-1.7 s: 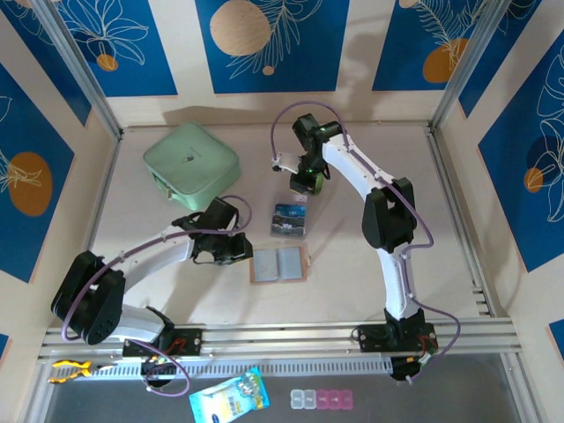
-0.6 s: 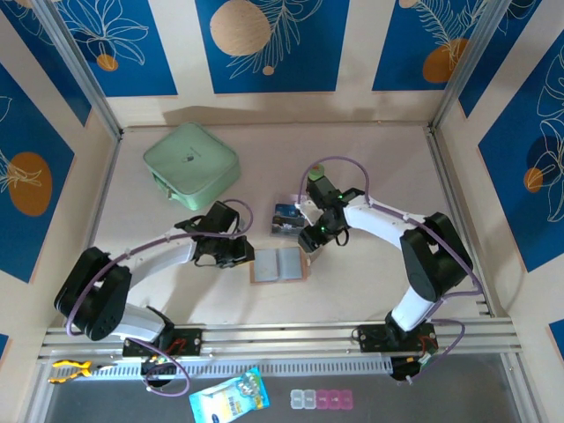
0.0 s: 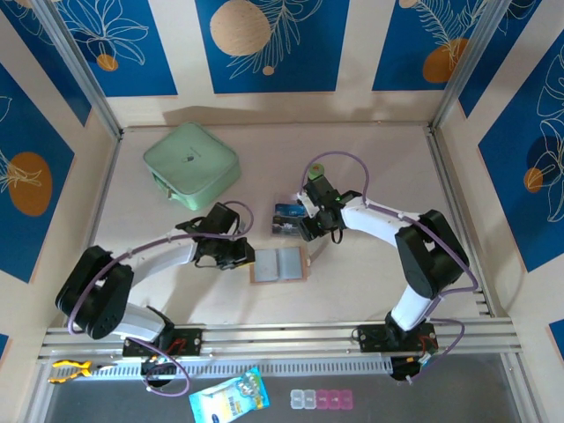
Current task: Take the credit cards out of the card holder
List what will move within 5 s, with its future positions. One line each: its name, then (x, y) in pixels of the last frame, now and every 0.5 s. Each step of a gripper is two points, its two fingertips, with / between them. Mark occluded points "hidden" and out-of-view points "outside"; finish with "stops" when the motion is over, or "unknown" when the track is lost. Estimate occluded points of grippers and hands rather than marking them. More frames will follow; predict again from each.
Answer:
robot's left gripper: (249, 258)/(252, 257) (250, 264)/(252, 263) (250, 268)/(251, 268) (250, 268)/(251, 268) (250, 268)/(251, 268) (247, 268)/(249, 267) (259, 257)/(265, 254) (262, 260)/(270, 257) (263, 261)/(270, 258) (268, 256)/(274, 254) (281, 257)/(289, 254)
robot's right gripper: (314, 225)/(328, 218) (311, 222)/(325, 217) (280, 241)/(289, 242) (264, 261)/(275, 263) (270, 259)/(281, 261) (278, 261)/(286, 262) (280, 261)/(286, 263) (281, 261)/(285, 262) (281, 261)/(285, 263) (285, 250)/(292, 253) (306, 242)/(314, 245)

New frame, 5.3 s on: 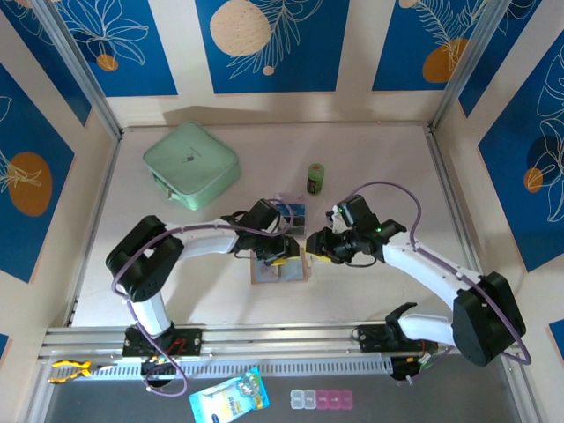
robot's left gripper: (287, 258)/(299, 254) (288, 253)/(299, 250) (266, 254)/(272, 252) (261, 258)/(261, 258) stops
robot's right gripper: (312, 243)/(322, 248) (313, 243)/(322, 248) (292, 250)/(299, 252) (282, 253)/(287, 254) (278, 252)/(282, 254) (276, 255)/(280, 256) (276, 256)/(283, 257) (279, 255)/(286, 257) (279, 251)/(286, 252) (280, 251)/(286, 253) (282, 257)/(288, 258)

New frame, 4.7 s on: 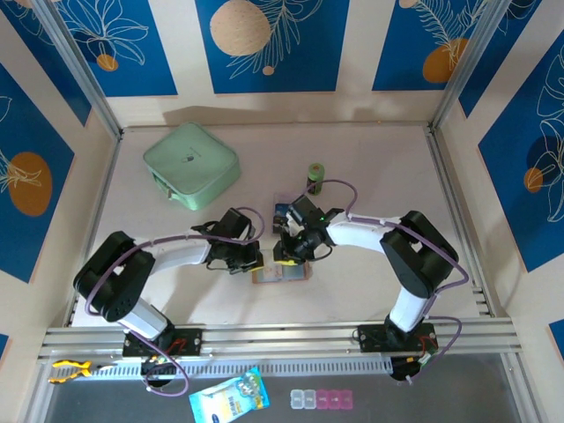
pale pink credit card: (272, 265) (272, 265) (272, 265) (272, 265) (276, 264) (286, 263) (287, 263) (287, 263) (288, 251) (292, 229) (295, 205)
robot's right gripper: (280, 253)/(287, 255) (283, 257)/(288, 258) (282, 259)/(285, 260) (282, 259)/(284, 260) (284, 256)/(285, 256) (299, 255)/(299, 255) (296, 254)/(298, 254) (293, 256)/(294, 256) (298, 251)/(298, 251) (302, 225)/(302, 225) (309, 201)/(309, 200)

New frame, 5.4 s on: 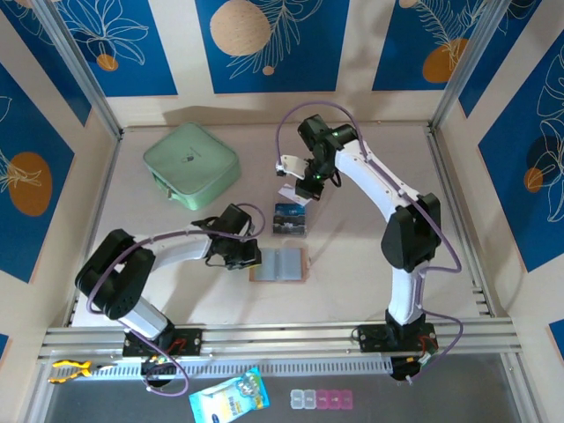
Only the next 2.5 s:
robot's left gripper: (256, 259)/(258, 259) (249, 253)/(255, 252) (228, 249)/(237, 246) (193, 240)/(222, 232) (158, 221)/(191, 218) (152, 215)/(184, 212)
robot's right gripper: (309, 189)/(309, 188) (308, 183)/(308, 182) (307, 188)/(308, 184) (314, 187)/(330, 167) (354, 202)/(384, 196) (371, 196)/(401, 200)

